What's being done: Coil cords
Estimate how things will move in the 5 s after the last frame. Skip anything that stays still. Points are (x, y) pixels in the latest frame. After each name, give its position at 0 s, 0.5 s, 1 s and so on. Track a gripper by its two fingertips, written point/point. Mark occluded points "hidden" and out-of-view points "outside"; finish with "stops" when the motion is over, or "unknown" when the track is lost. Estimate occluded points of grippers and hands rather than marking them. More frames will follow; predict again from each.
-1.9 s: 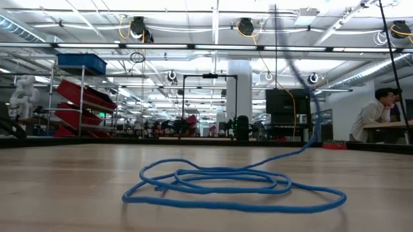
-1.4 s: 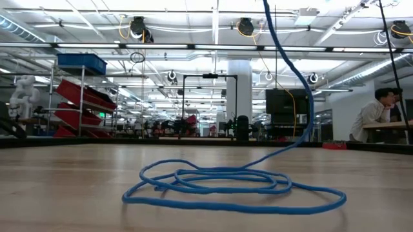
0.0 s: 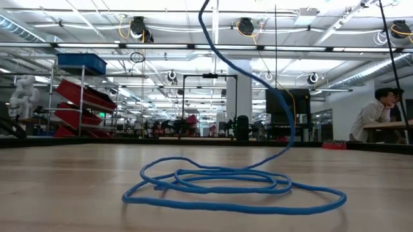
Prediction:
blue cord: (234, 169) (227, 171) (222, 173) (221, 173) (219, 173) (219, 174) (222, 175) (226, 174) (226, 173) (225, 172) (232, 175)

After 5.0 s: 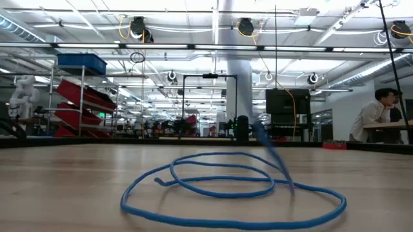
blue cord: (232, 175) (244, 175) (256, 175) (258, 175) (256, 178) (254, 181) (252, 185) (250, 189) (248, 187) (246, 179) (243, 174)

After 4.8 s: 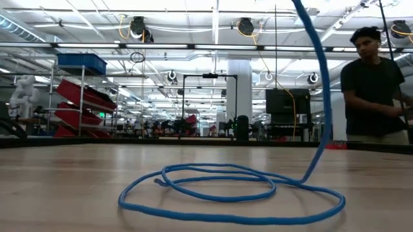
blue cord: (245, 174) (241, 174) (239, 173) (239, 172) (241, 172) (242, 173) (239, 172) (233, 171) (238, 172) (248, 175) (228, 171)

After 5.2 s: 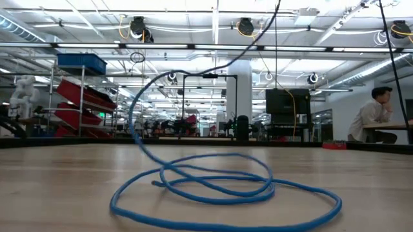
blue cord: (217, 169) (219, 166) (218, 166) (218, 166) (218, 166) (216, 168) (214, 169) (211, 165) (206, 164) (195, 161) (197, 151)
black robot gripper: outside outside (272, 29)/(296, 19) (272, 39)/(295, 32) (274, 42)/(288, 37) outside outside outside outside outside outside

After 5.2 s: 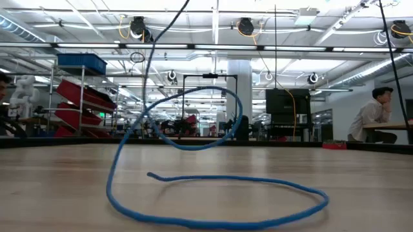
blue cord: (200, 147) (179, 140) (190, 146) (206, 152) (219, 155) (230, 158) (229, 158) (226, 156) (226, 152) (238, 153) (250, 155)

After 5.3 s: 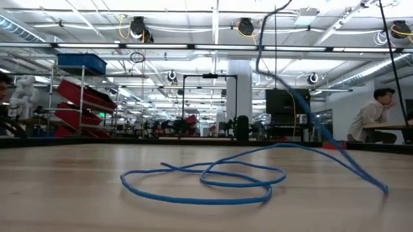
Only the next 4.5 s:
blue cord: (257, 155) (263, 155) (263, 155) (263, 155) (256, 157) (250, 160) (247, 162) (251, 163) stops

